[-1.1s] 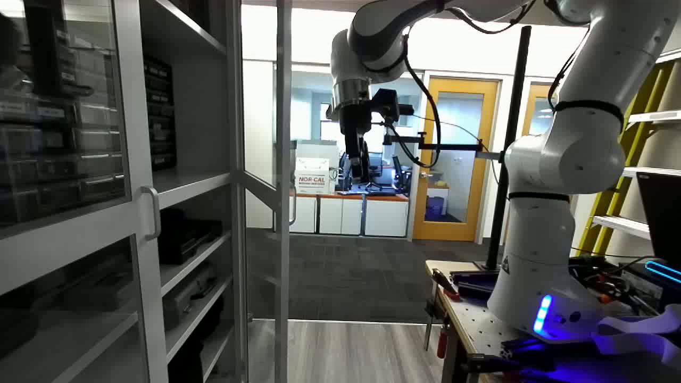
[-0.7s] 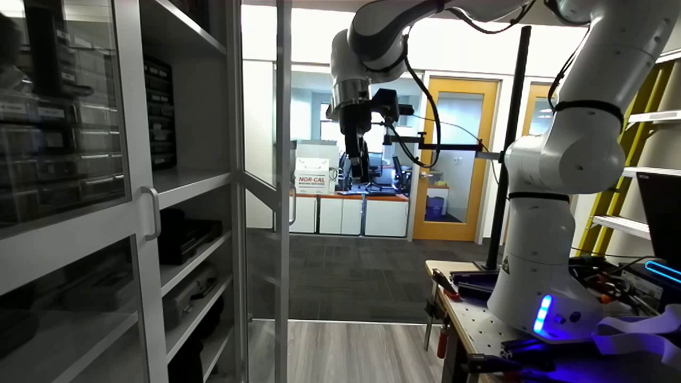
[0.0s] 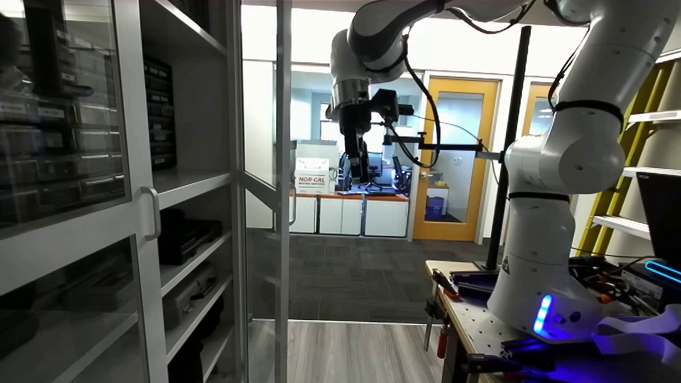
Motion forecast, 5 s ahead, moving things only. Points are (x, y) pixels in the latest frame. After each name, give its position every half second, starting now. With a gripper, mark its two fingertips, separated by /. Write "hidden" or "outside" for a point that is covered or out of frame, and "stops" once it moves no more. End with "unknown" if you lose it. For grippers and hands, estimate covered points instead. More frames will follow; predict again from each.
gripper: (364, 183)/(357, 178) (348, 181)/(343, 177) (337, 183)/(335, 183) (332, 185)/(332, 187) (332, 185)/(332, 187) (319, 182)/(320, 186) (310, 186)/(315, 191) (306, 189)/(315, 195) (299, 194)/(309, 201) (291, 198)/(298, 203) (292, 198)/(294, 200)

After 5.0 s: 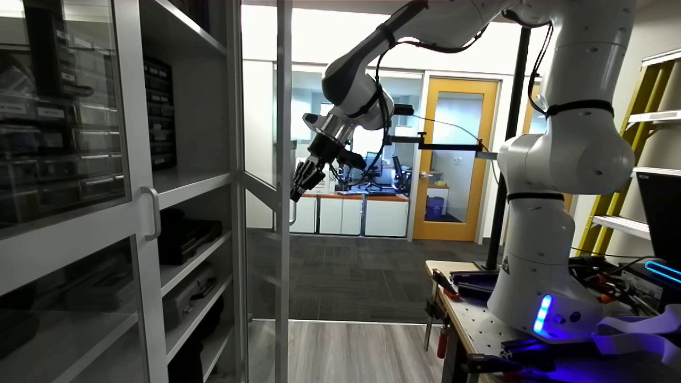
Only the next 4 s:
grey-framed glass cabinet door: (263, 191) (260, 191) (247, 191) (231, 191) (213, 191) (202, 190) stops
gripper: (292, 198)/(294, 200) (289, 199)/(291, 200) (267, 200)/(268, 201) (232, 200)/(232, 202) (197, 200)/(196, 201) (175, 199)/(172, 201) (190, 203)/(181, 212) (213, 198)/(200, 216) (237, 200)/(223, 213)

